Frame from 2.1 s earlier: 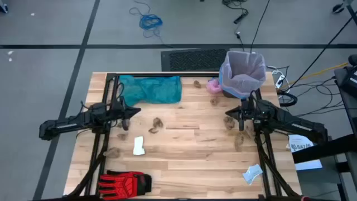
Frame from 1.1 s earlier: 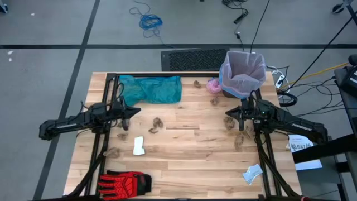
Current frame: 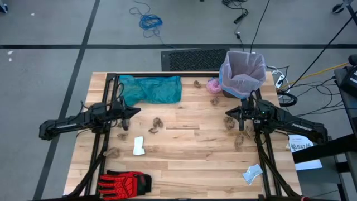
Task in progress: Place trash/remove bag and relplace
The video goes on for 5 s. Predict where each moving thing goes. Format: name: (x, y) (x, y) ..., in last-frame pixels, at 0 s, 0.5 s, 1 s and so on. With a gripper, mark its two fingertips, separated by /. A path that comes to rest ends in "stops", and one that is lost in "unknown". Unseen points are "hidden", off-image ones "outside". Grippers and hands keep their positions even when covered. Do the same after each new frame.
robot's left gripper: (142, 111)/(142, 111) (142, 111)/(142, 111) (142, 111)/(142, 111) (142, 111)/(142, 111) (142, 111)/(142, 111) (142, 111)/(142, 111) (142, 111)/(142, 111) (142, 111)/(142, 111) (140, 107)/(140, 107) (123, 86)/(123, 86) (122, 86)/(122, 86)
robot's right gripper: (225, 113)/(225, 113) (225, 110)/(225, 110) (236, 96)/(236, 96) (227, 121)/(227, 121) (228, 130)/(228, 130) (227, 133)/(229, 131) (225, 127)/(231, 121) (227, 130)/(230, 129) (203, 117)/(204, 117) (237, 66)/(237, 66) (241, 62)/(244, 61)

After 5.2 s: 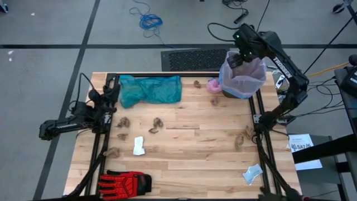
pink crumpled plastic: (214, 86) (214, 86) (214, 86) (214, 86) (212, 88) (196, 75) (220, 68) (238, 63) (239, 68) (240, 72) (241, 76)
robot's left gripper: (123, 86)/(123, 86) (129, 89)/(129, 89) (134, 97)/(134, 97) (135, 99)/(135, 99) stops
robot's right gripper: (235, 62)/(243, 58) (206, 79)/(210, 72) (208, 85)/(211, 76) (210, 86)/(213, 79) (207, 88)/(207, 87) (200, 67)/(200, 67) (236, 48)/(236, 48) (239, 59)/(239, 59) (240, 74)/(242, 73) (227, 60)/(234, 55) (199, 66)/(202, 62)

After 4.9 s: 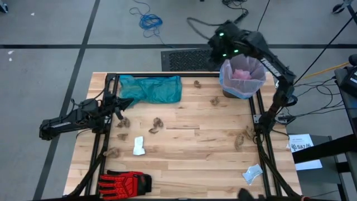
pink crumpled plastic: (241, 76) (241, 76) (241, 76) (241, 76) (241, 76) (241, 76) (241, 76) (241, 76) (241, 76) (239, 76) (231, 78)
trash bin with lavender liner: (242, 74) (242, 74) (242, 74) (242, 74) (242, 74) (242, 74) (242, 74) (242, 74) (242, 74) (240, 75) (232, 77)
robot's right gripper: (203, 63)/(207, 59) (193, 73)/(197, 69) (194, 81)/(199, 76) (196, 86)/(200, 81) (198, 85)/(198, 85) (200, 68)/(200, 68) (229, 49)/(229, 49) (235, 51)/(236, 51) (235, 68)/(239, 67) (231, 72)/(234, 71) (216, 69)/(216, 69)

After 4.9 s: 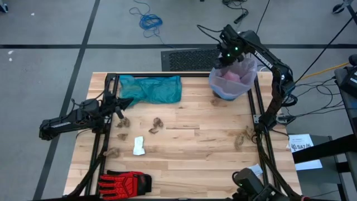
pink crumpled plastic: (231, 78) (229, 78) (229, 78) hidden (233, 77) (234, 77) (236, 78) (237, 79) stops
crumpled brown paper: (215, 102) (214, 102) (214, 102) hidden hidden hidden hidden hidden hidden hidden (228, 73)
robot's right gripper: (218, 68)/(218, 68) (218, 66)/(219, 65) (209, 81)/(209, 77) (214, 101)/(212, 97) (212, 106)/(211, 100) (213, 108)/(212, 102) (213, 103)/(212, 100) (205, 104)/(205, 104) (197, 70)/(197, 70) (225, 58)/(225, 58) (221, 62)/(228, 60)

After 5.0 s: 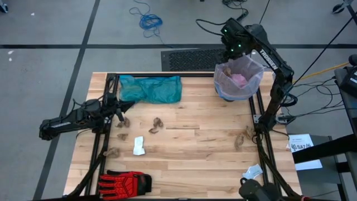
pink crumpled plastic: (238, 80) (238, 80) (235, 81) (219, 84) (210, 86) stops
trash bin with lavender liner: (238, 77) (238, 77) (234, 78) (216, 81) (207, 83) stops
crumpled brown paper: (228, 73) (228, 73) (224, 74) (206, 81) (196, 84) stops
crumpled brown paper: (239, 142) (239, 142) (239, 142) (239, 142) (239, 142) (239, 142) (239, 142) (239, 141) (238, 141) hidden (231, 107)
robot's right gripper: (221, 62)/(228, 60) (217, 66)/(218, 66) (218, 76)/(218, 76) (192, 83)/(192, 83) (193, 71)/(193, 71) (200, 111)/(200, 111) (231, 133)/(231, 133) (234, 142)/(239, 142) (234, 140)/(242, 142) (218, 135)/(218, 135) (208, 80)/(208, 80)

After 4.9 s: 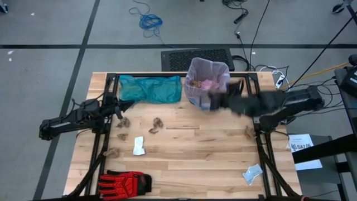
crumpled brown paper: (235, 113) (215, 86) hidden hidden hidden hidden hidden hidden hidden hidden hidden
robot's right gripper: (208, 91)/(208, 91) (209, 78)/(210, 78) (205, 86)/(211, 83) (228, 120)/(233, 116) (245, 134)/(252, 127) (244, 134)/(251, 128) (239, 129)/(249, 128) (231, 131)/(241, 132) (239, 130)/(246, 124) (243, 131)/(249, 125) (248, 134)/(251, 130)

